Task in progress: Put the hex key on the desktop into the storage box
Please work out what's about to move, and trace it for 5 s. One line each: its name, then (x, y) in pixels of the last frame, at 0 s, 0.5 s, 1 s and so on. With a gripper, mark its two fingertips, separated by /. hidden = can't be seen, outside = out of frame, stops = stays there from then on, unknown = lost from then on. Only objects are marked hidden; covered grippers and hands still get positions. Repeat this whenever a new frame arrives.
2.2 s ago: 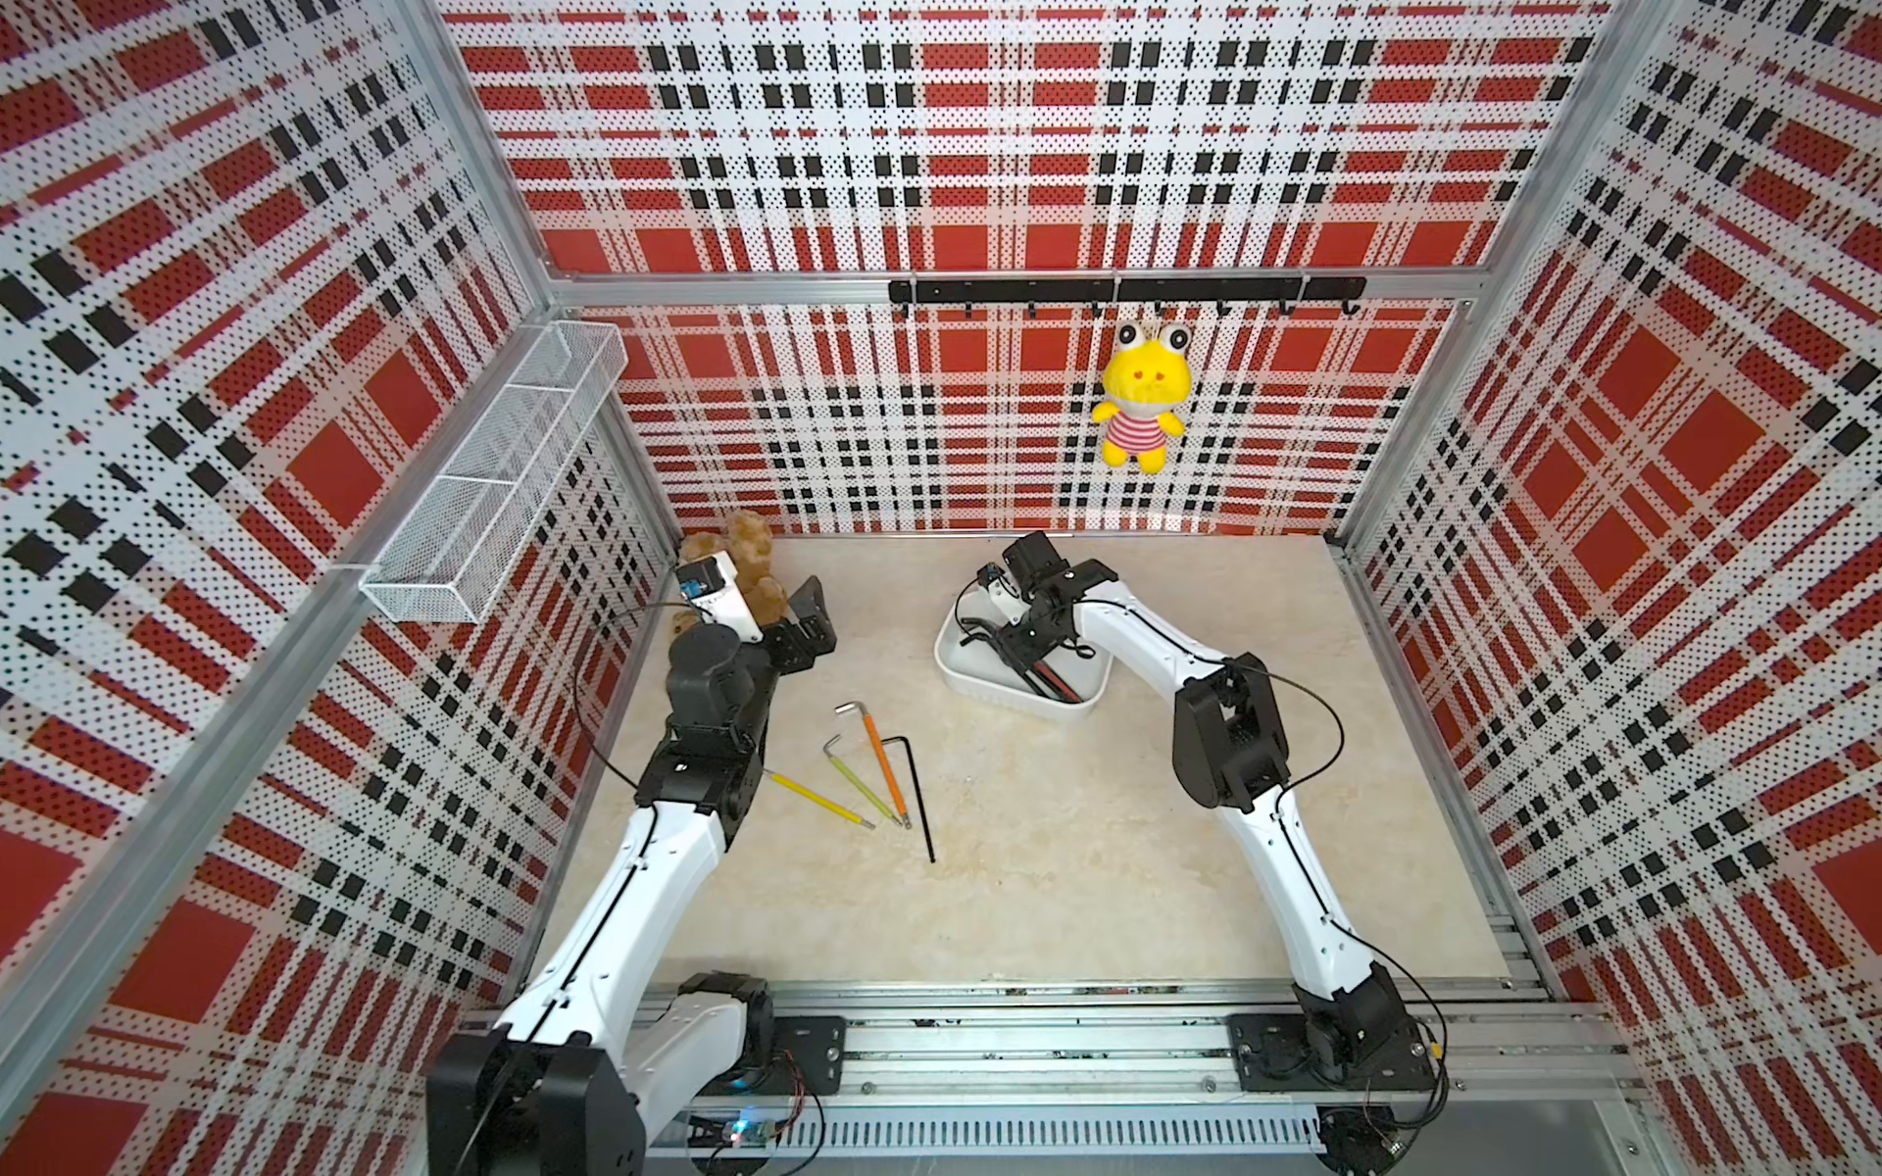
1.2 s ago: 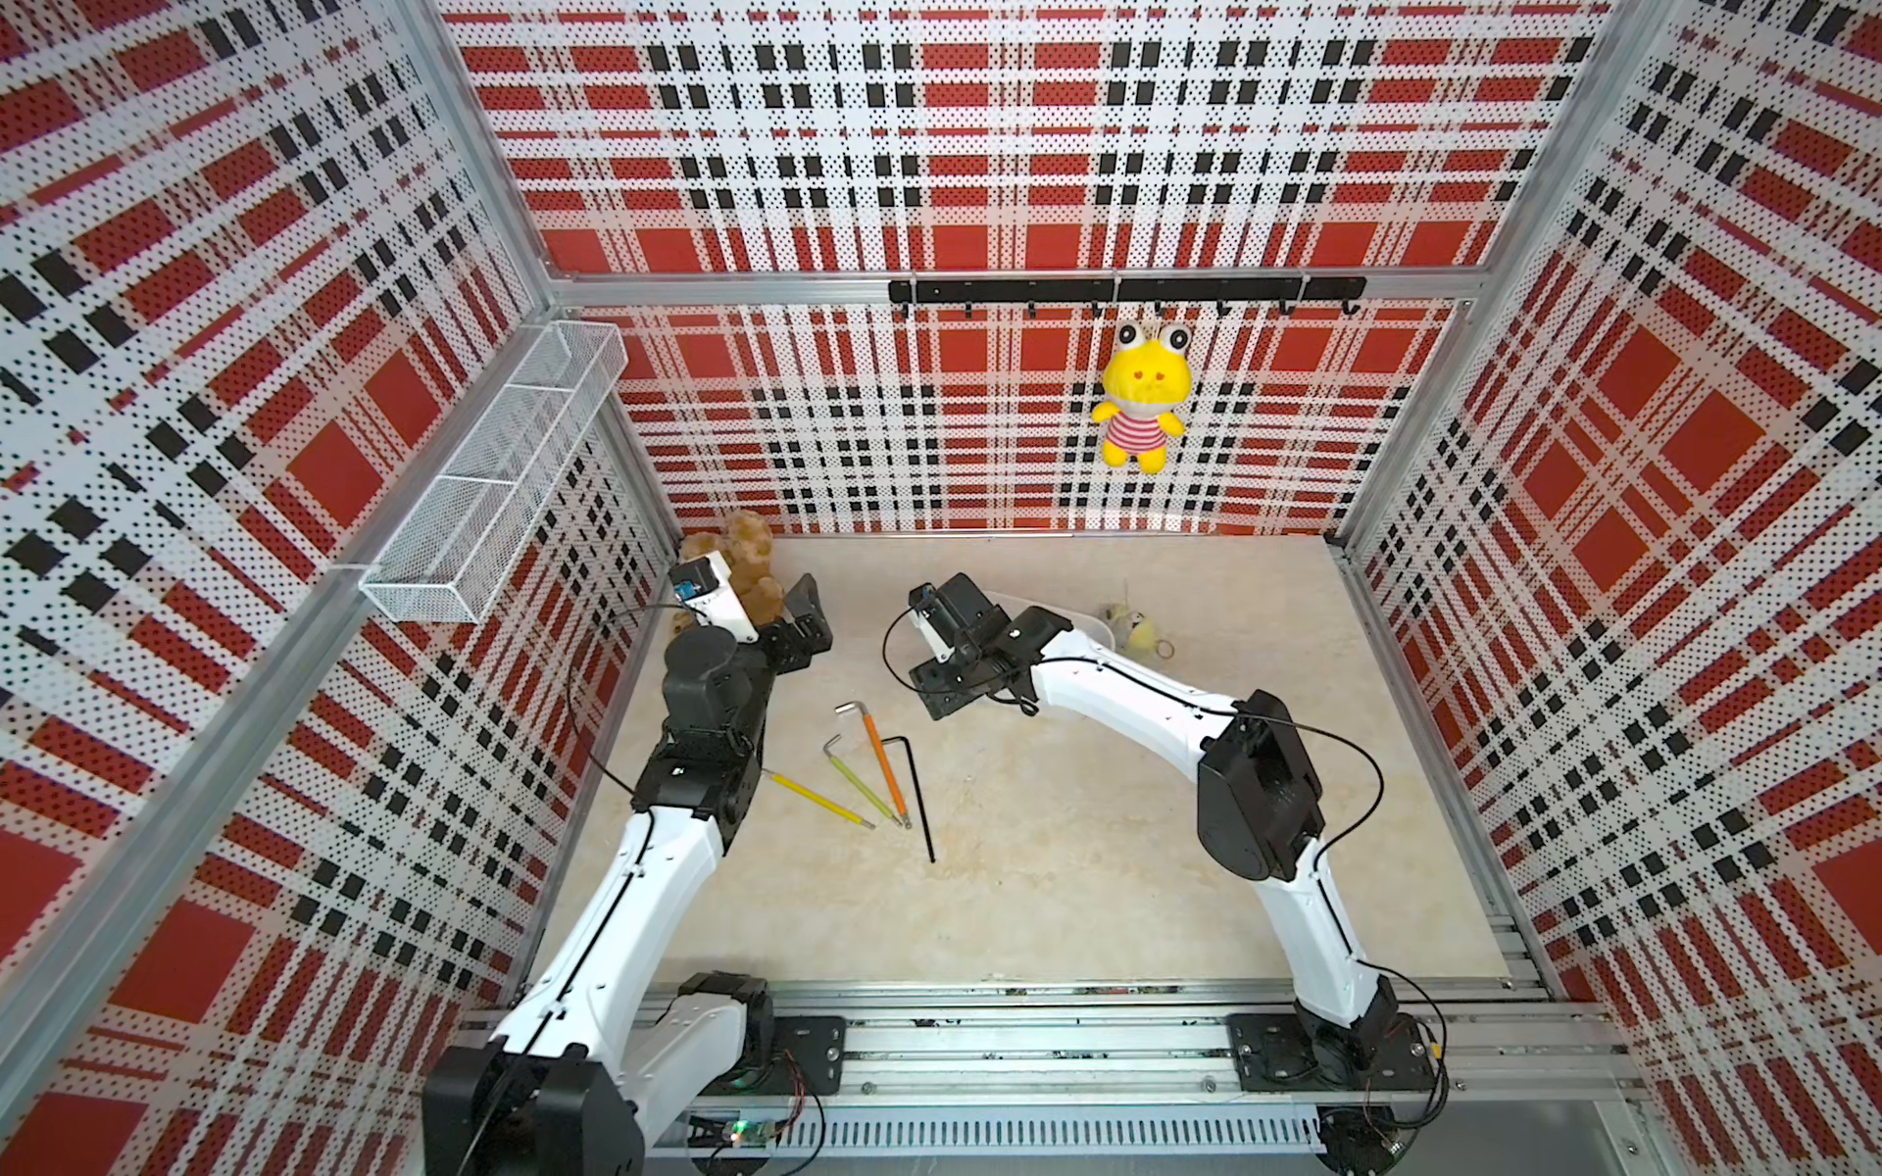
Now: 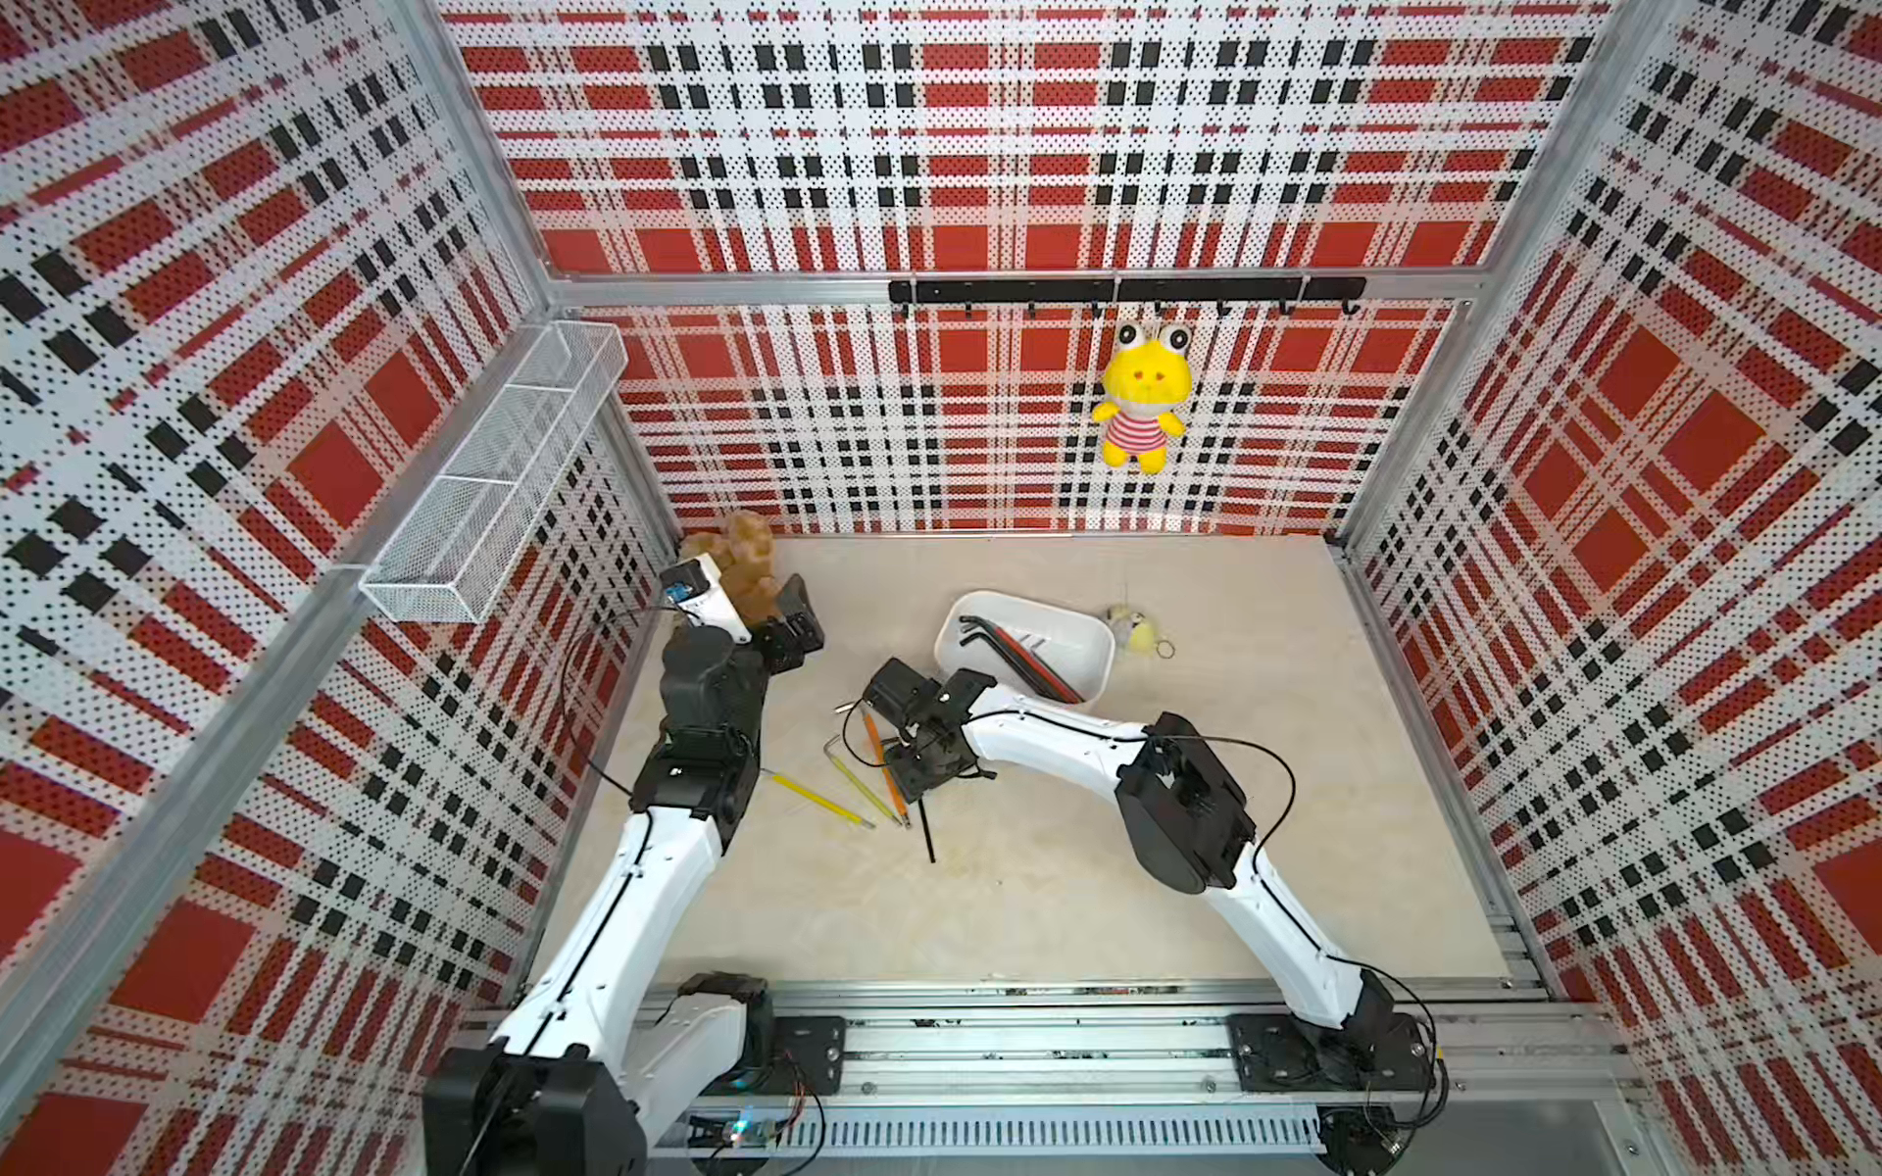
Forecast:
black hex key: (914, 797) (916, 799) (930, 795) (960, 785) (981, 759) (1003, 694) (1029, 646) stops
robot's right gripper: (904, 786)/(940, 766) (914, 794)/(941, 778) (922, 792)/(932, 786) (948, 783)/(954, 781) (979, 765)/(984, 762) (985, 692)/(990, 689) (1031, 643)/(1035, 639) (1031, 658)/(1035, 655) (1033, 660)/(1037, 657) (1035, 655)/(1039, 652) (1038, 656)/(1052, 645)

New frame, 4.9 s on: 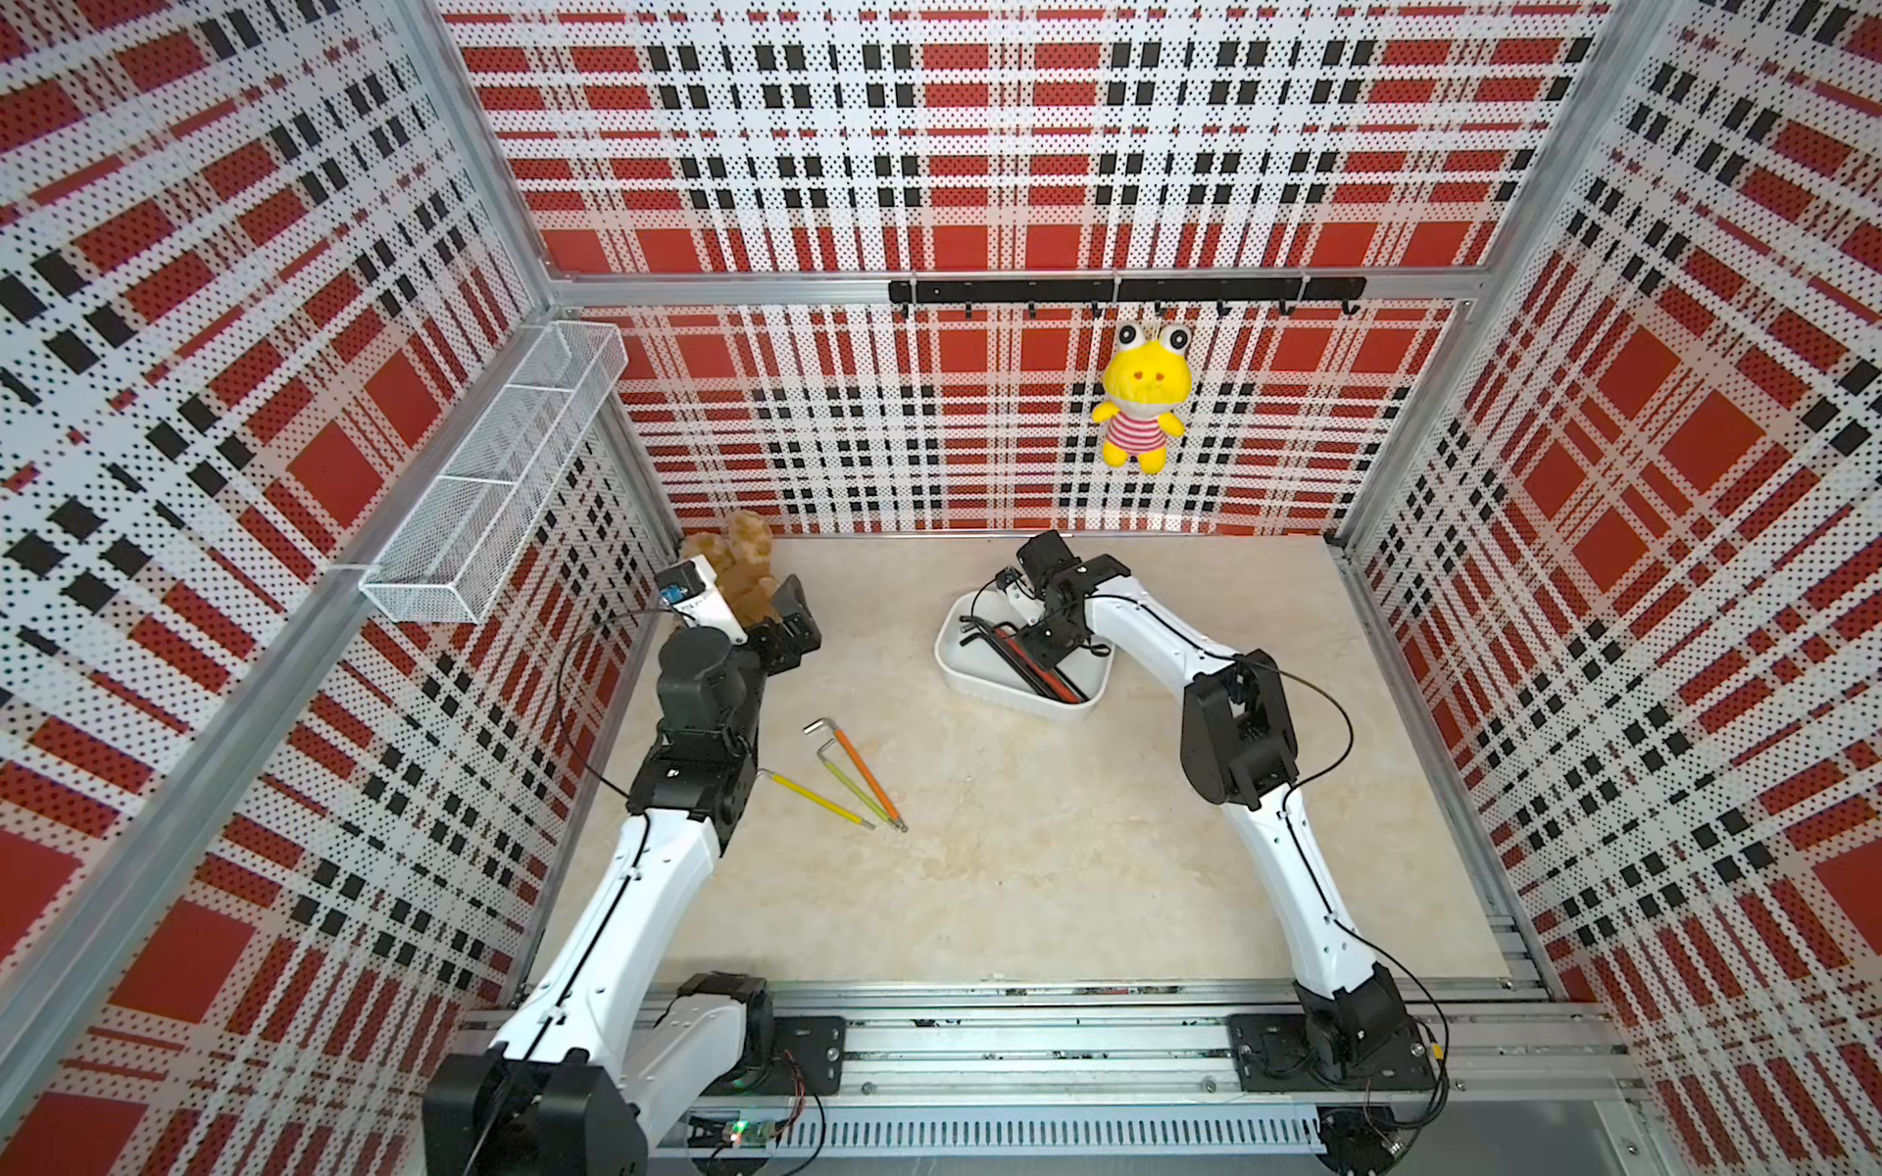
orange hex key: (862, 770) (862, 770) (862, 770) (862, 770) (862, 770) (863, 770) (865, 770) (867, 770) (876, 763) (912, 731) (939, 662)
robot's right gripper: (1040, 655)/(1049, 647) (1035, 659)/(1060, 639) (932, 678)/(959, 652) (869, 759)/(897, 736) (859, 775)/(886, 752) (859, 785)/(883, 764) (864, 794)/(887, 773) (871, 790)/(879, 784) (880, 781)/(889, 775) (915, 761)/(923, 755) (957, 671)/(966, 666)

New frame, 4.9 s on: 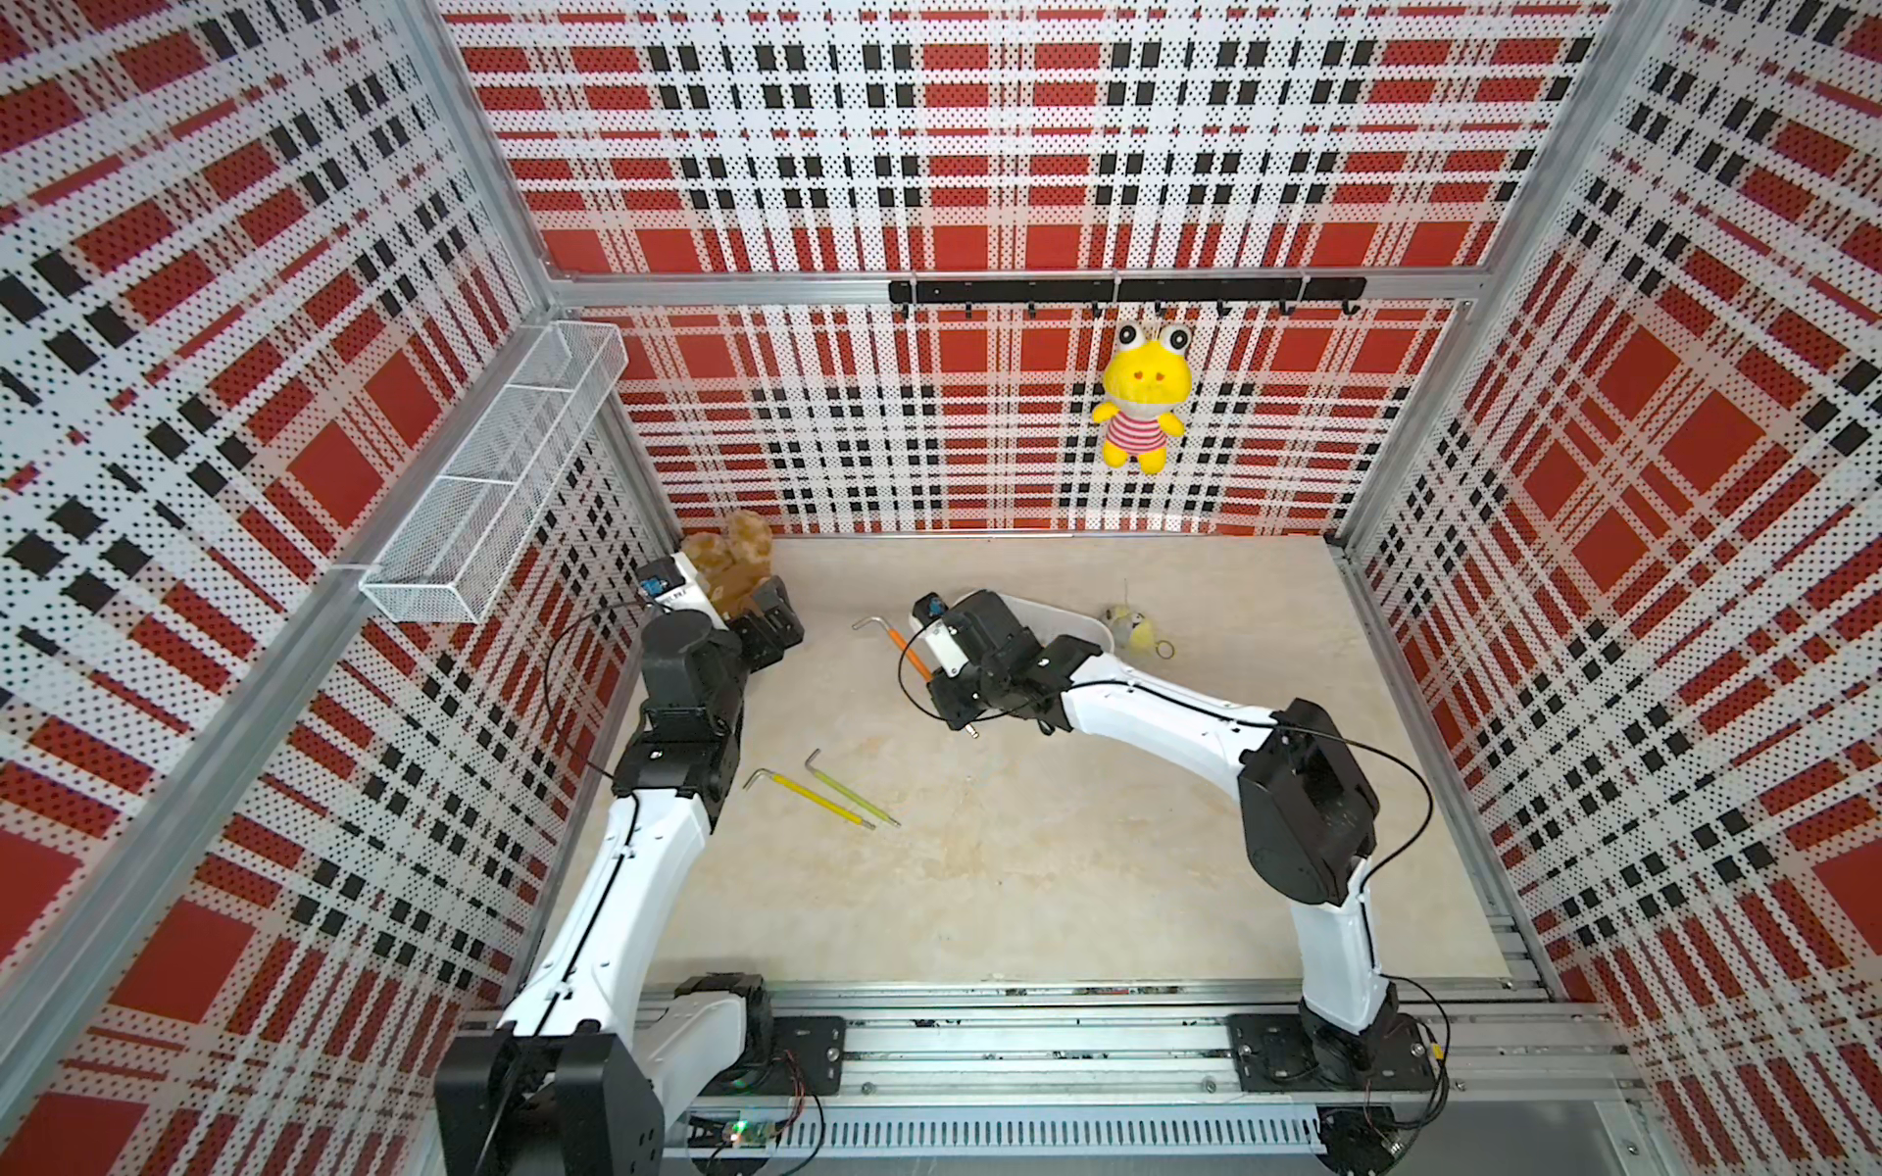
orange hex key: (923, 670) (1001, 629) (1025, 641) (1029, 650) stops
robot's right gripper: (934, 690)/(943, 685) (1013, 645)/(1021, 640) (1033, 661)/(1041, 656) (1040, 668)/(1048, 663) (1038, 667)/(1046, 662) (1039, 671)/(1046, 666) (1040, 676)/(1047, 672) (1030, 665)/(1053, 650) (937, 678)/(959, 657) (867, 786)/(884, 764) (839, 804)/(854, 783)

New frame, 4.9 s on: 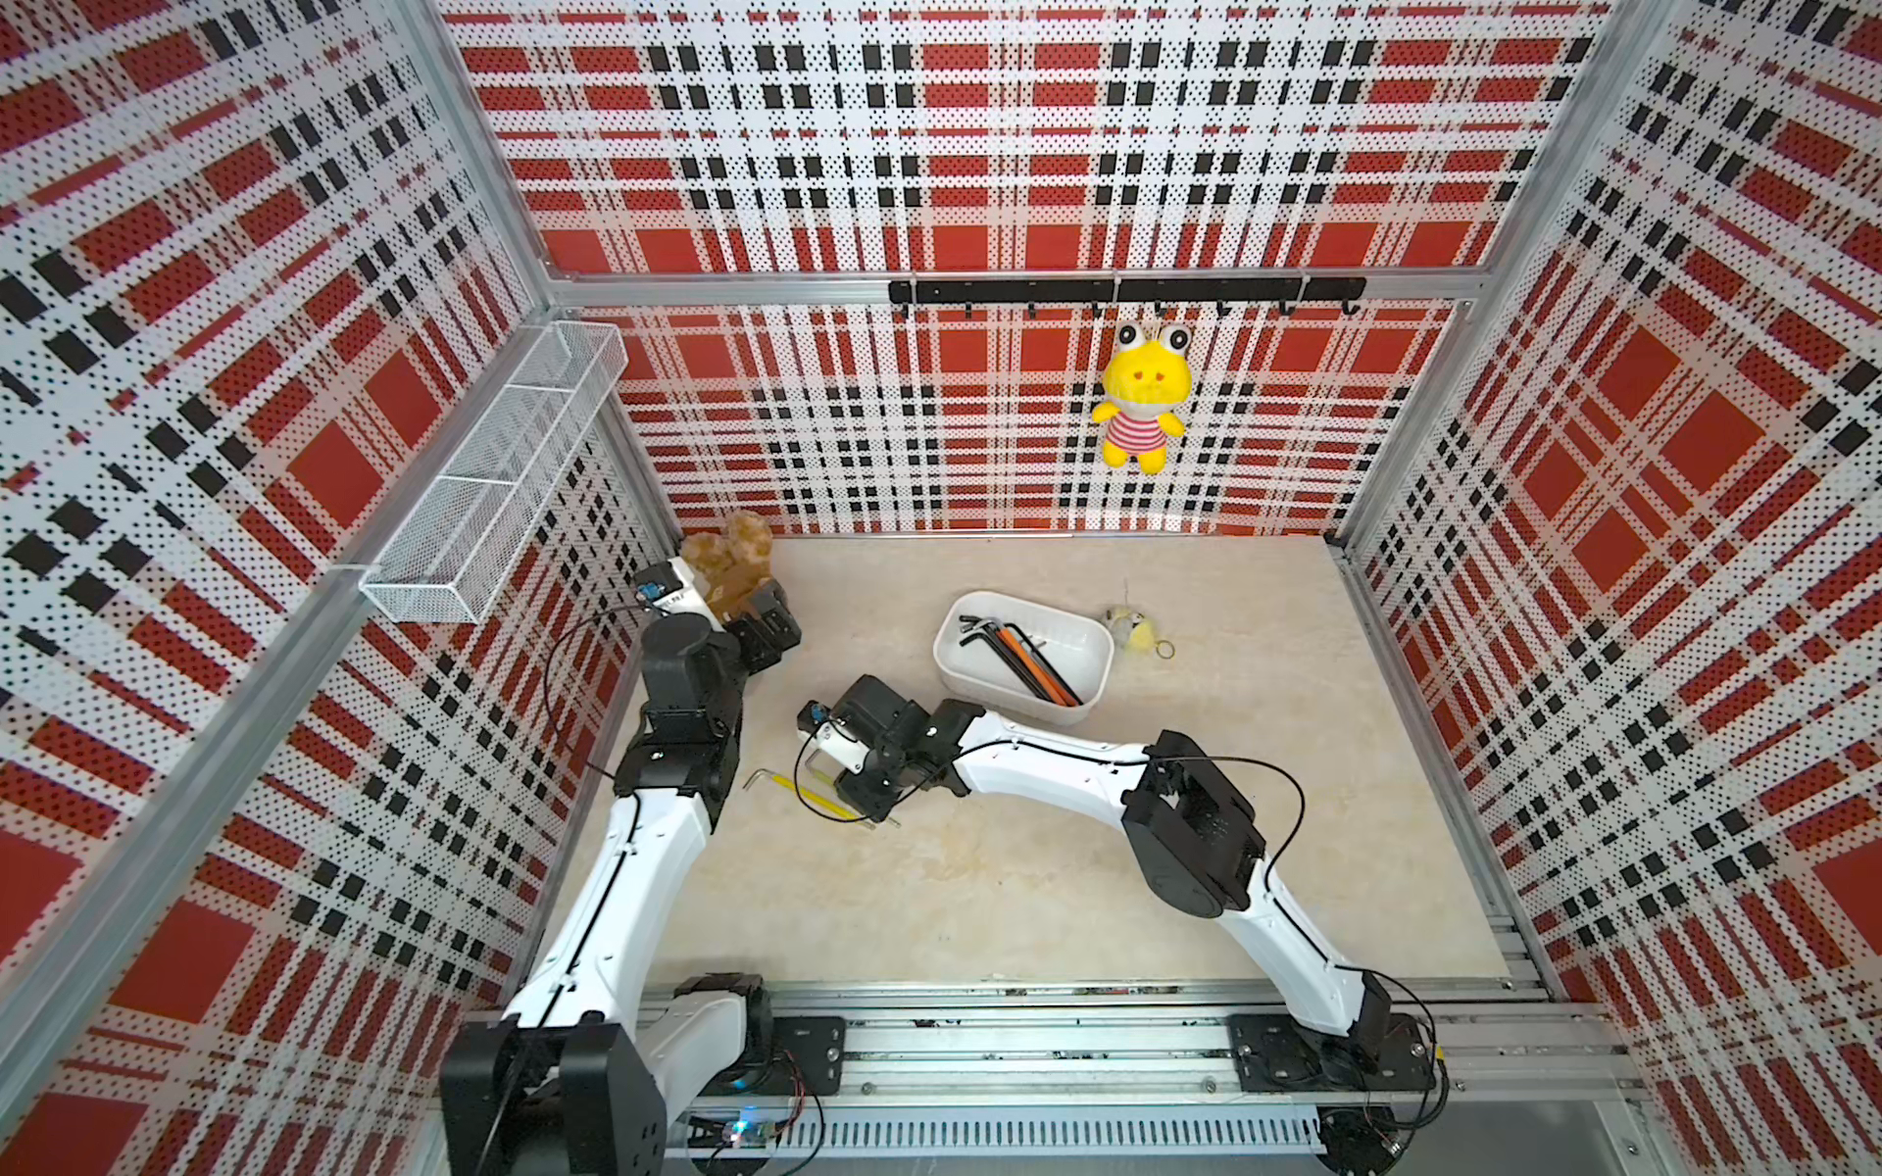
lime green hex key: (850, 788) (850, 788) (849, 788) (847, 790) (870, 779) (907, 722) (965, 682) (1014, 656) stops
robot's right gripper: (842, 801)/(857, 779) (849, 814)/(863, 795) (857, 810)/(869, 792) (859, 812)/(864, 806) (879, 800)/(884, 794) (912, 738)/(917, 733) (980, 653)/(986, 649) (1021, 679)/(1026, 675) stops

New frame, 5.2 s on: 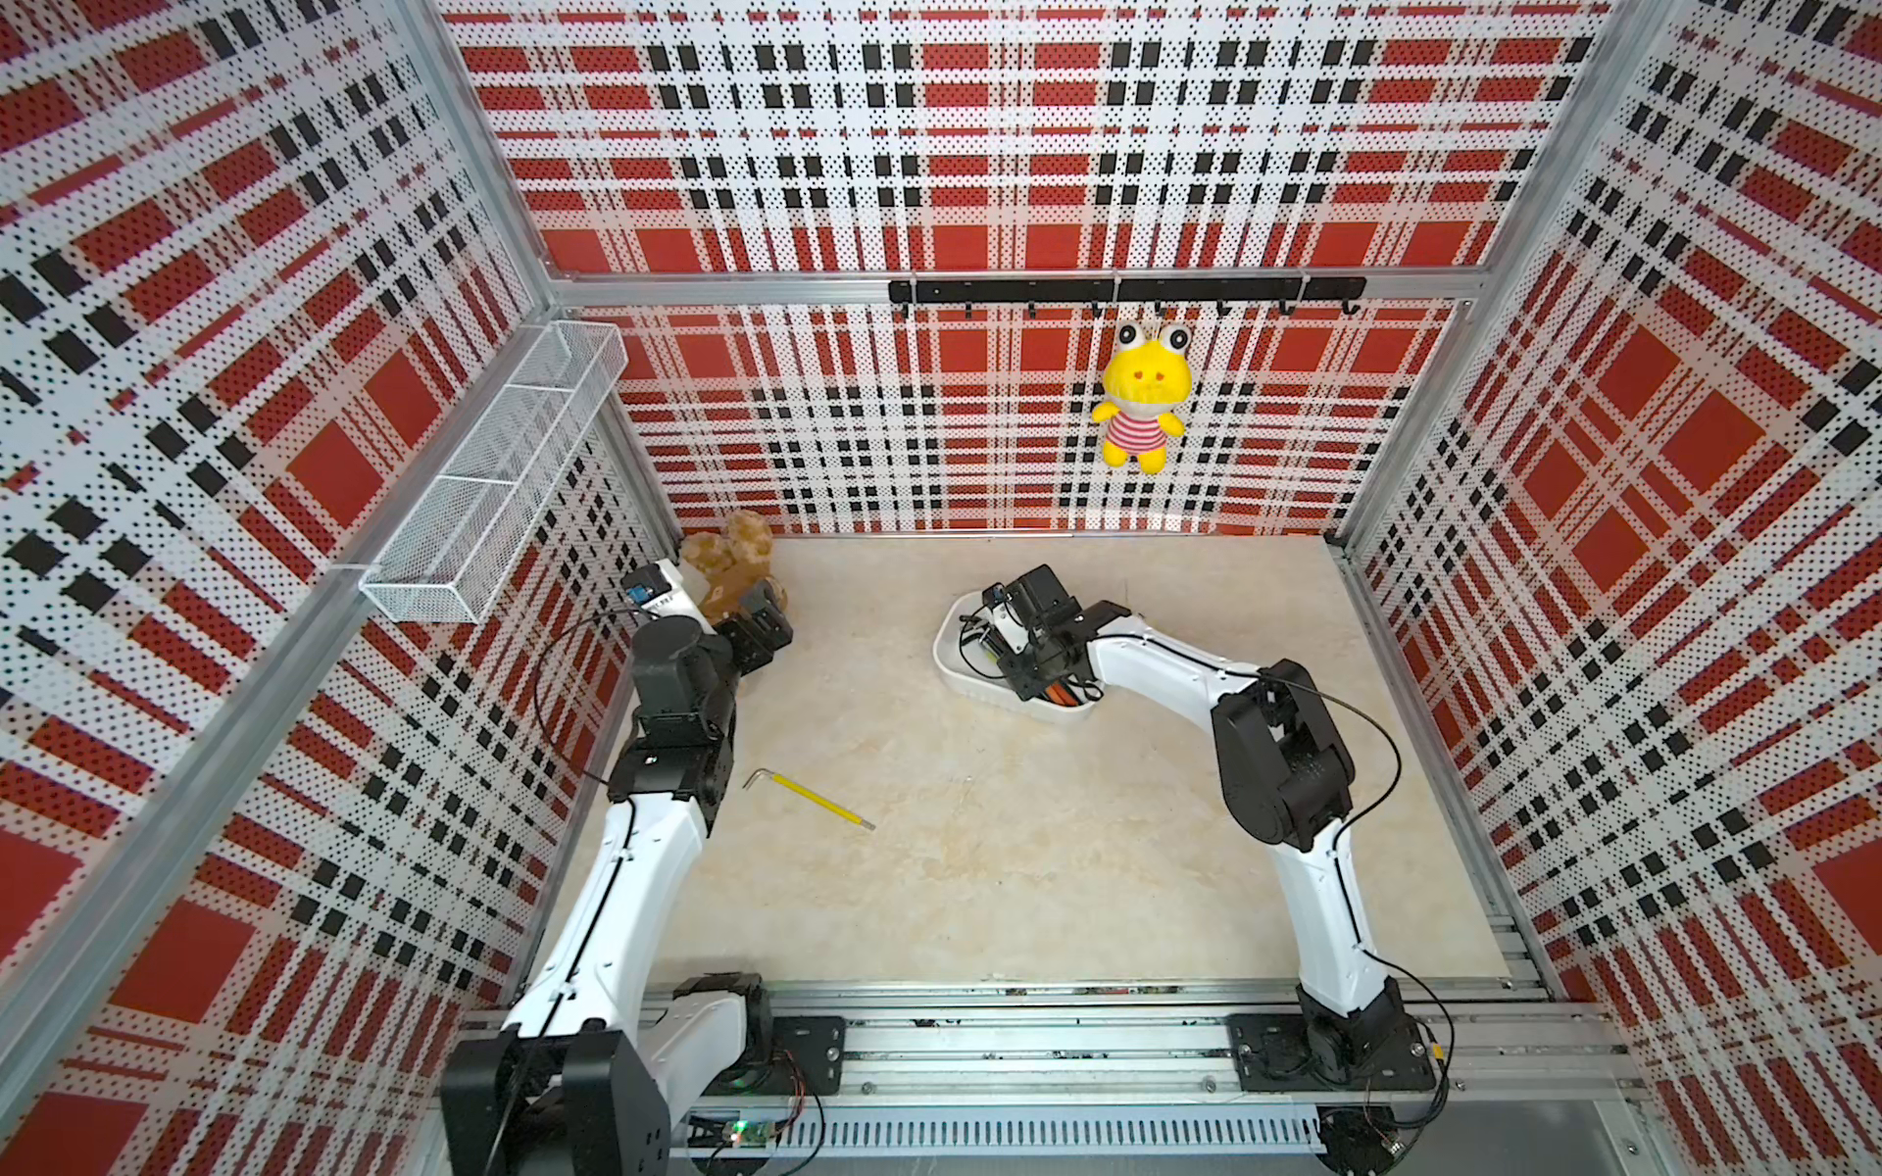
yellow hex key: (812, 797) (812, 797) (812, 797) (812, 797) (812, 797) (813, 798) (815, 800) (879, 761) (917, 694) (1008, 651) (1035, 652)
robot's left gripper: (698, 621)/(766, 584) (697, 623)/(765, 586) (712, 622)/(778, 588) (749, 625)/(810, 598) stops
robot's right gripper: (1010, 676)/(1026, 666) (914, 704)/(932, 687) (844, 794)/(859, 775) (818, 825)/(833, 806) (823, 824)/(840, 805) (837, 828)/(847, 816) (847, 822)/(850, 817) (908, 789)/(912, 785) (950, 722)/(954, 718) (1034, 675)/(1039, 672) (1057, 675)/(1061, 673)

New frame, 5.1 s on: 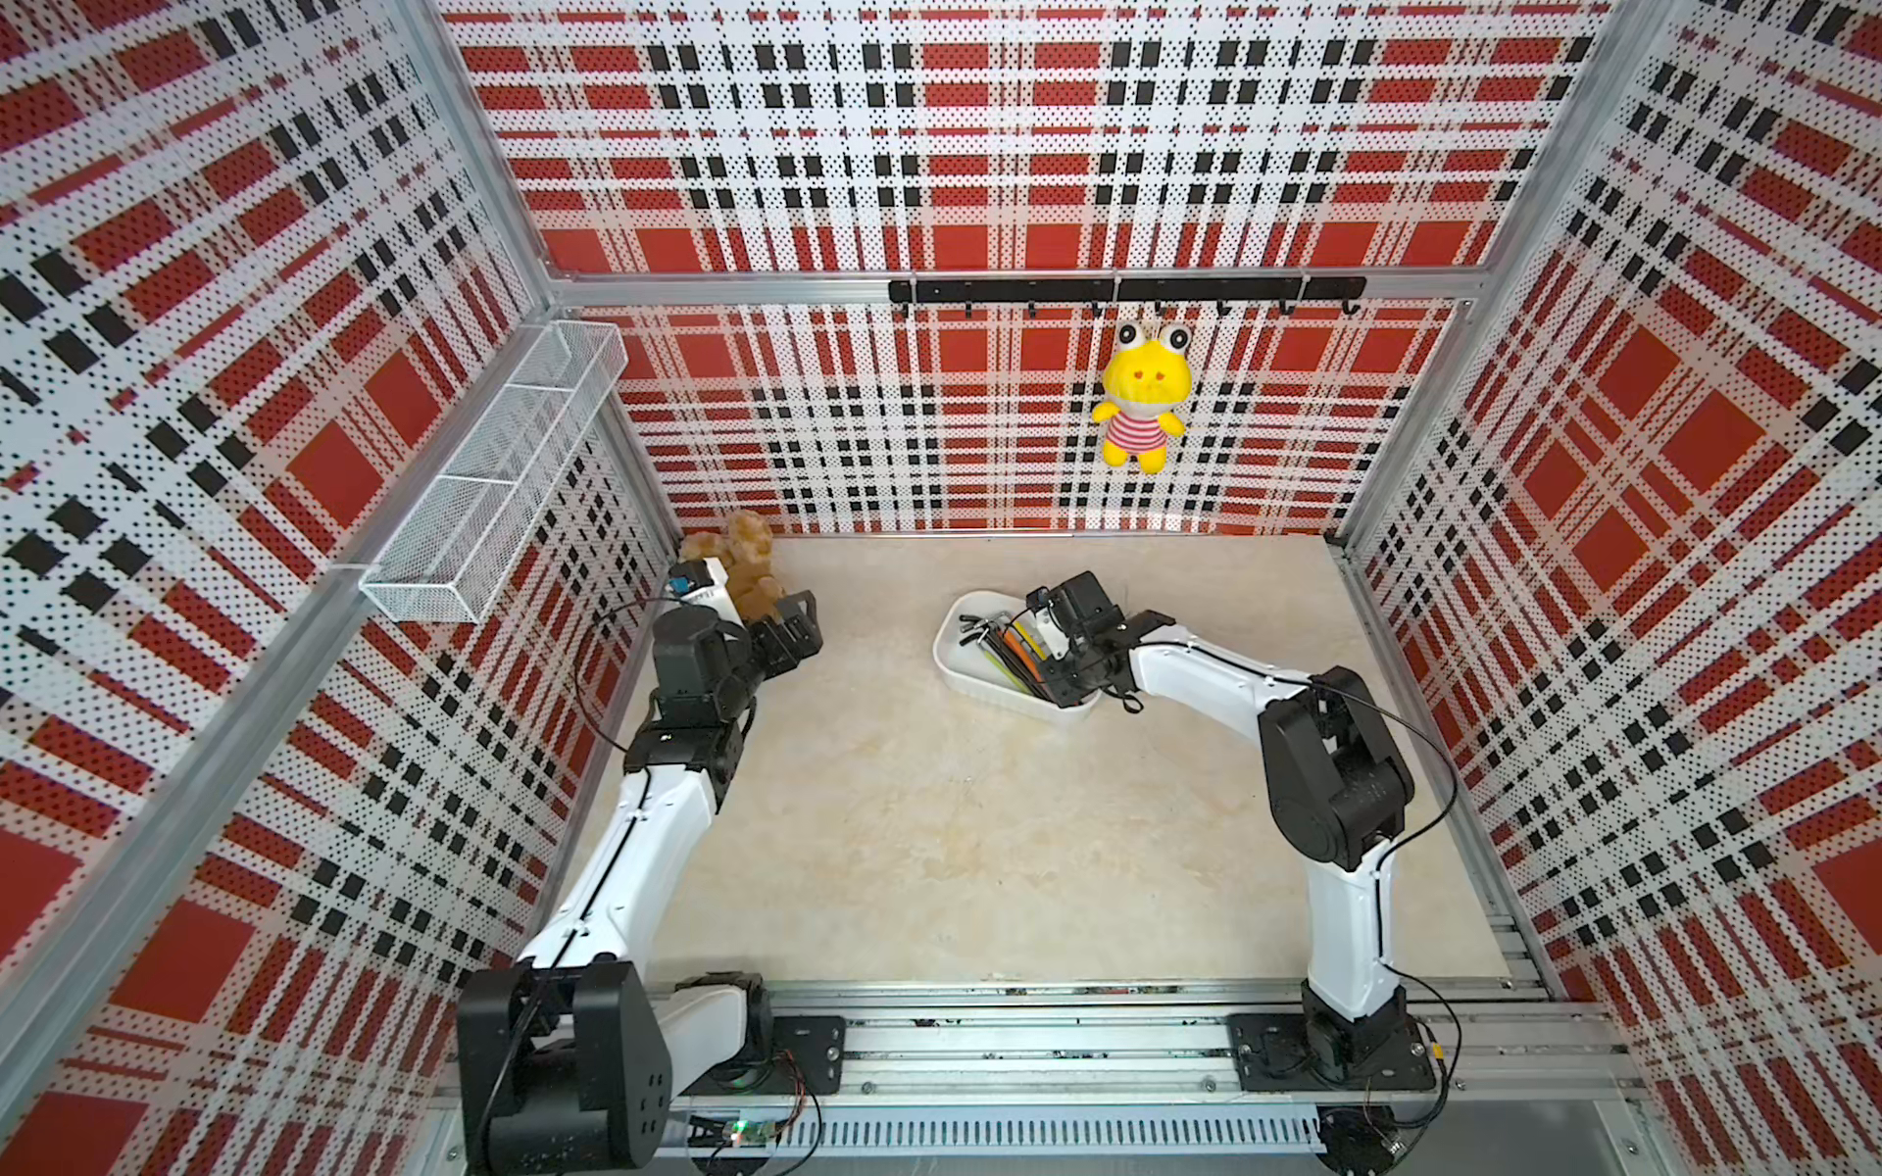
robot's left gripper: (752, 624)/(814, 598) (752, 624)/(814, 598) (752, 624)/(815, 598) (742, 625)/(806, 597) (687, 647)/(761, 615) (683, 681)/(759, 651) (698, 692)/(771, 667) (698, 693)/(773, 669) stops
robot's right gripper: (1059, 678)/(1063, 676) (1060, 683)/(1064, 681) (1056, 682)/(1067, 676) (1047, 678)/(1085, 659) (1079, 618)/(1148, 594) (1195, 631)/(1268, 634) (1195, 714)/(1265, 718) (1203, 760)/(1273, 766) (1202, 755)/(1271, 762) (1228, 694)/(1301, 699) (1230, 685)/(1303, 689)

